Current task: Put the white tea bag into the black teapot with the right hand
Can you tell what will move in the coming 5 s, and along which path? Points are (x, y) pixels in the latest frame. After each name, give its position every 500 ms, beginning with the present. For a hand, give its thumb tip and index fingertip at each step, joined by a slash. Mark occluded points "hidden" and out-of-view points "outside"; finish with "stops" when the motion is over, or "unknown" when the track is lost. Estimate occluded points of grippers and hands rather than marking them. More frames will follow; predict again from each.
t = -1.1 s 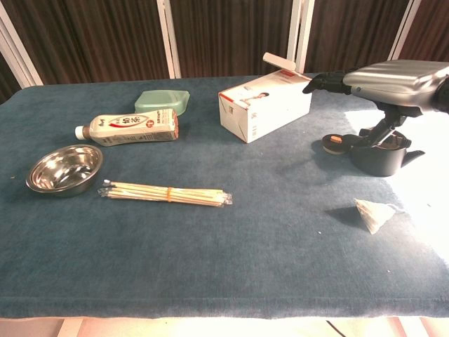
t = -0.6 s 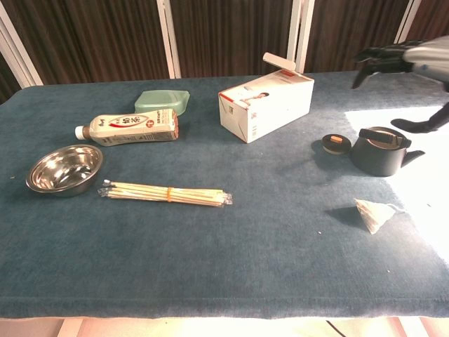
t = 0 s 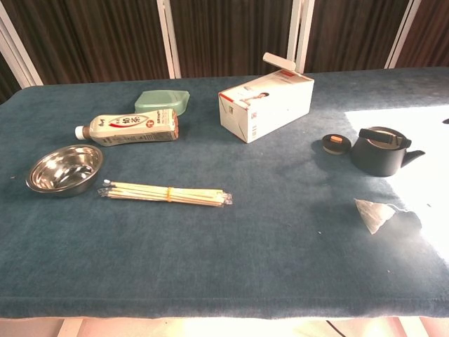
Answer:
white tea bag: (374, 214) (374, 214) (374, 214) (374, 214) (374, 214) (381, 206) (392, 162) (366, 111) (396, 103) (377, 120) (380, 121)
five-fingered robot hand: outside (448, 209)/(442, 196) (447, 208)/(435, 196) (441, 211)/(435, 201) (440, 202)/(442, 195) (444, 155)/(446, 148) (436, 87)/(441, 79) outside outside (427, 18)/(436, 9) (429, 32)/(436, 23)

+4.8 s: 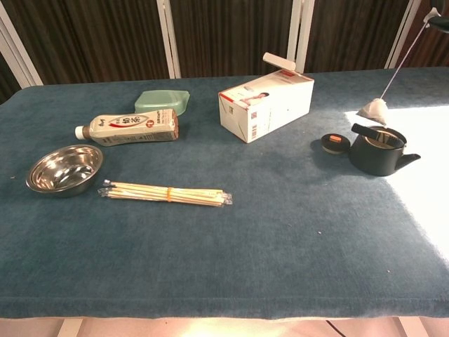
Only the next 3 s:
white tea bag: (375, 112) (388, 134) (382, 141) stops
five-fingered robot hand: (429, 21)/(436, 12) (429, 48)/(436, 41) (429, 81)/(435, 74) outside (448, 150)/(443, 111) (448, 124)/(421, 83) outside

